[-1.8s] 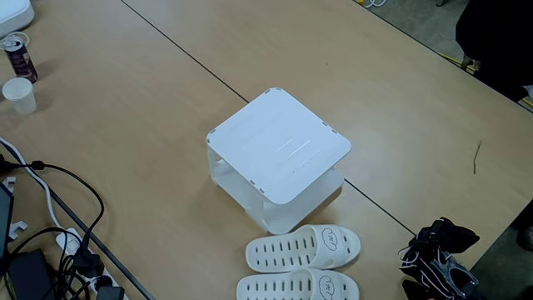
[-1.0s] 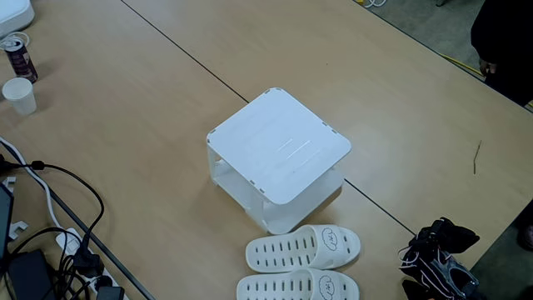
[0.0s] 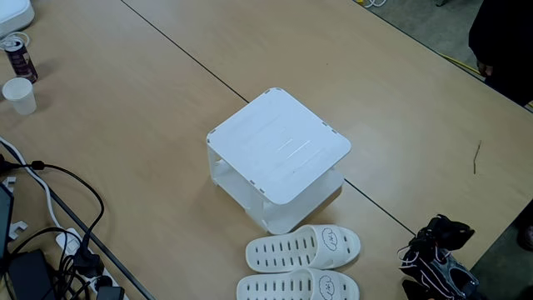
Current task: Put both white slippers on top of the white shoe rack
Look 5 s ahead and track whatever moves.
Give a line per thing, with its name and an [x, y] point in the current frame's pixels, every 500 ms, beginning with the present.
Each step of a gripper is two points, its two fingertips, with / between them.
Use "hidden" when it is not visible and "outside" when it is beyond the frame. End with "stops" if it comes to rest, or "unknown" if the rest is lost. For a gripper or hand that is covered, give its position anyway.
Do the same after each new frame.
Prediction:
gripper: [470, 224]/[469, 224] [459, 193]/[458, 192] [444, 172]/[443, 172] [393, 133]/[393, 133] [361, 187]/[361, 188] [358, 247]/[358, 247] [350, 274]/[354, 276] [326, 280]/[333, 284] [325, 282]/[333, 287] [336, 283]/[344, 288] [330, 280]/[338, 287]

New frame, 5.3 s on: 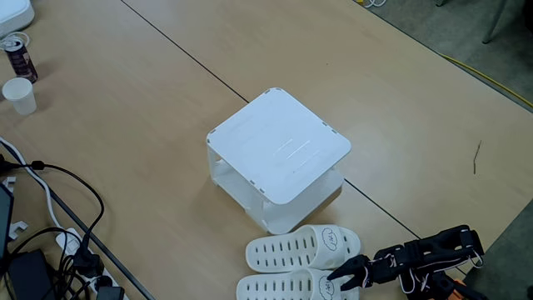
white slipper: [298, 288] [298, 288] [298, 288] [298, 288] [296, 288] [294, 288] [293, 286] [290, 277] [287, 269] [283, 247] [277, 203]
gripper: [326, 279]/[333, 286] [324, 284]/[330, 292] [325, 289]/[331, 297] [323, 283]/[329, 291] [322, 283]/[328, 291] [318, 285]/[324, 292] [317, 283]/[317, 284] [310, 270]/[310, 271] [311, 263]/[311, 264] [313, 232]/[313, 233] [312, 187]/[312, 188]

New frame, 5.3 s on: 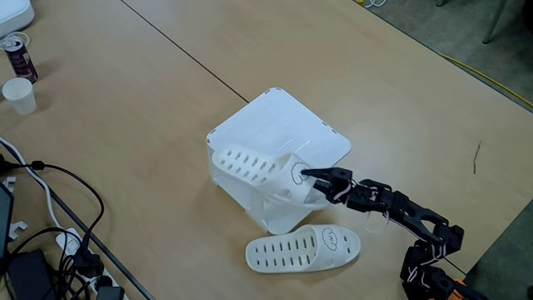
white slipper: [273, 177] [265, 169] [260, 160] stops
gripper: [302, 172]/[302, 173] [289, 157]/[289, 159] [283, 153]/[283, 154] [286, 145]/[286, 146] [285, 145]/[285, 151] [284, 148]/[284, 157] [283, 157]/[283, 166] [275, 168]/[277, 179] [275, 167]/[277, 178] [277, 165]/[278, 176] [286, 166]/[287, 178]

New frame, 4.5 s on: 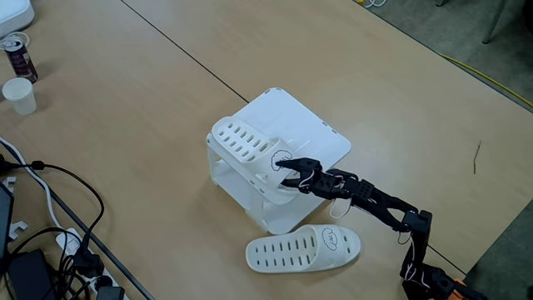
white slipper: [303, 249] [303, 249] [303, 249] [303, 249] [303, 249] [303, 249] [302, 250] [300, 251] [288, 260] [276, 267] [271, 271]
gripper: [277, 165]/[278, 176] [286, 166]/[287, 178] [301, 166]/[301, 178] [345, 161]/[343, 173] [355, 181]/[356, 192] [351, 201]/[351, 201] [346, 222]/[346, 223] [341, 225]/[341, 226] [326, 248]/[327, 248] [316, 258]/[316, 258] [318, 266]/[318, 266]

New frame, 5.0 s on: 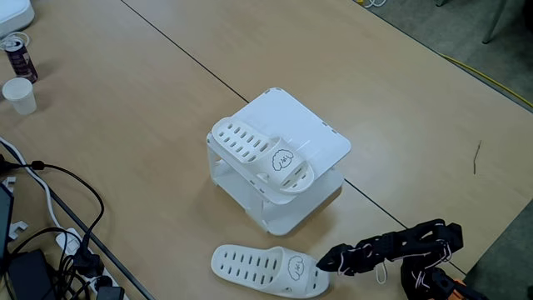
gripper: [318, 266]/[318, 266] [317, 265]/[320, 268] [311, 266]/[316, 272] [303, 267]/[310, 275] [295, 265]/[300, 274] [301, 266]/[306, 274] [295, 265]/[300, 274] [295, 259]/[299, 267] [295, 269]/[299, 276] [294, 268]/[298, 275] [294, 265]/[297, 271]

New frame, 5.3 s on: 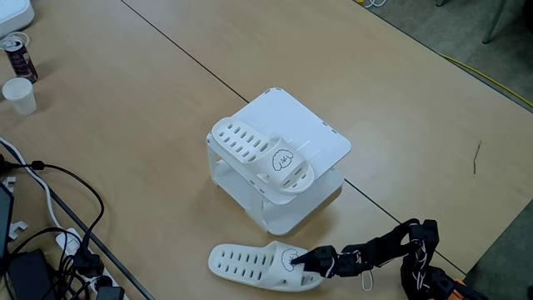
white slipper: [267, 266] [265, 266] [263, 259] [265, 227] [282, 169] [307, 123] [315, 113] [310, 120] [307, 123] stops
gripper: [293, 263]/[293, 264] [290, 266]/[291, 267] [294, 251]/[294, 252] [295, 227]/[295, 228] [313, 168]/[313, 170] [336, 132]/[336, 133] [332, 118]/[331, 119] [325, 122]/[325, 123] [313, 131]/[313, 133] [312, 131]/[311, 137] [318, 126]/[317, 135]

